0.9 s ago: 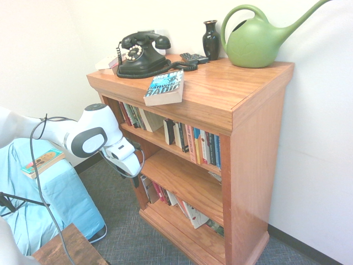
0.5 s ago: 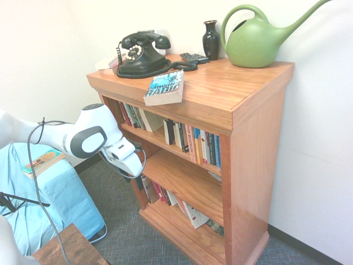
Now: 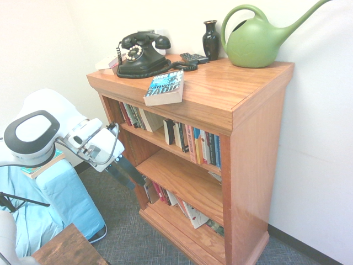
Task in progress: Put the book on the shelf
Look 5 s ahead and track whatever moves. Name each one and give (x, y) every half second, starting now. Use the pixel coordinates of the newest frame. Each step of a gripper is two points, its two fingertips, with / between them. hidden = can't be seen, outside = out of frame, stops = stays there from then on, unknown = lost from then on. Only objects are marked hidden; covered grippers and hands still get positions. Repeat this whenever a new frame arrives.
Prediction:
blue Darwin's Radio paperback book: (165, 87) (165, 87) (165, 87) (165, 86) (164, 86) (165, 86) (167, 85) (170, 85) (135, 85) (100, 119) (99, 141)
robot gripper: (144, 184)/(133, 188) (169, 115)/(161, 137) (173, 95)/(167, 121) (169, 83)/(167, 111) (168, 79)/(167, 107) (178, 79)/(176, 105) (180, 85)/(178, 101) (181, 88)/(179, 100) (140, 99)/(137, 108) (98, 142)/(93, 146) (93, 167)/(88, 167)

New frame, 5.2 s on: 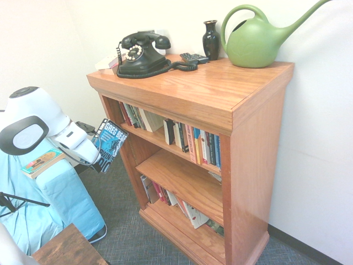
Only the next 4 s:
blue Darwin's Radio paperback book: (107, 145) (128, 136) (140, 132) (145, 129) (149, 126) (153, 123) stops
robot gripper: (100, 171)/(95, 168) (126, 158)/(121, 156) (140, 153)/(135, 151) (145, 149)/(139, 146) (149, 144)/(142, 141) (152, 140)/(145, 136) (151, 145)/(141, 141) (151, 150)/(138, 145) (150, 153)/(136, 149)

